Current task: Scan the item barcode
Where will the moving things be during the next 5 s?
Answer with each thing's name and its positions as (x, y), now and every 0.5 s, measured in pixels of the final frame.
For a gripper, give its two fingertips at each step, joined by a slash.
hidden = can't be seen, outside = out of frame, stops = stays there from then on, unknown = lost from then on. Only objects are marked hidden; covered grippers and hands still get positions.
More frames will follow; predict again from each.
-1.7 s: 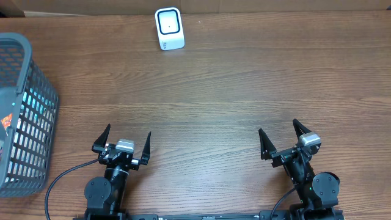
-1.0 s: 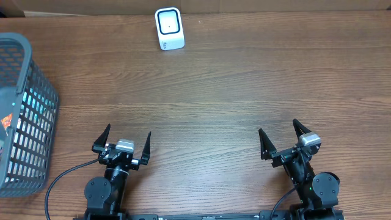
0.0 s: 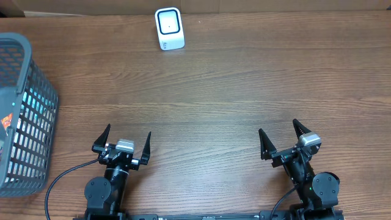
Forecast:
robot's left gripper: (112, 125)/(145, 132) (112, 125)/(145, 132) (112, 125)/(145, 132) (112, 125)/(145, 132) (106, 125)/(141, 130) (86, 89)/(128, 95) (79, 47)/(123, 51) outside outside outside outside

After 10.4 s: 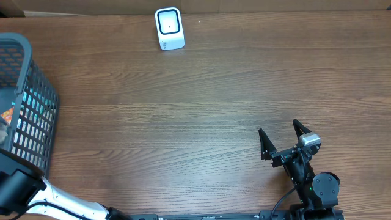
robot's left gripper: outside outside outside/(13, 27) outside/(19, 33) outside outside/(1, 81) outside/(2, 92) outside/(14, 100) outside/(2, 102) outside outside

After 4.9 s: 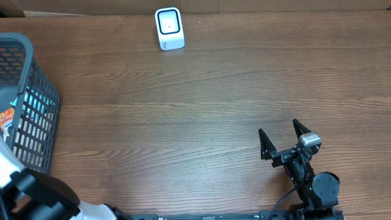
green-lidded jar: hidden hidden (102, 39) (162, 66) (171, 86) (172, 94) (170, 97) stops
robot's left gripper: outside outside/(1, 44) (104, 53)/(120, 53) (156, 74)/(168, 77) (162, 91)/(172, 95) (165, 97)/(174, 101) (157, 108)/(176, 114) (150, 90)/(177, 97) (47, 61)/(84, 51) outside (4, 117)/(21, 96)

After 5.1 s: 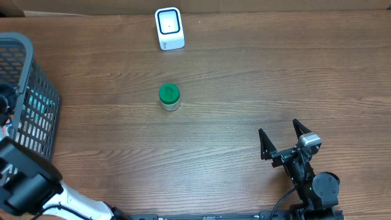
teal packet: (31, 105) (31, 106) (32, 108) (22, 99) (10, 71) (64, 36) (182, 75) (206, 103) (210, 112) stops
robot's left gripper: (11, 114)/(28, 96) (31, 109)/(45, 96) (36, 102)/(36, 102) (33, 101)/(33, 101) outside (75, 28)/(76, 28) (190, 82)/(191, 82) (202, 96)/(213, 100) (202, 91)/(216, 96) (202, 57)/(220, 65) (178, 47)/(197, 55)

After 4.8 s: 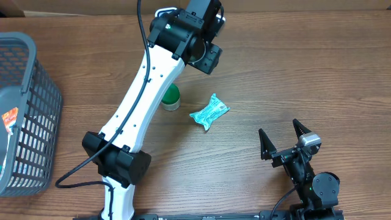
robot's left gripper: (191, 52)/(210, 61) (163, 41)/(186, 49) (157, 40)/(181, 47) (157, 41)/(183, 49) (141, 40)/(169, 45) (115, 32)/(146, 35) (99, 30)/(131, 31) (56, 35)/(91, 29) (26, 52)/(60, 41) (6, 62)/(40, 48) outside/(5, 64)

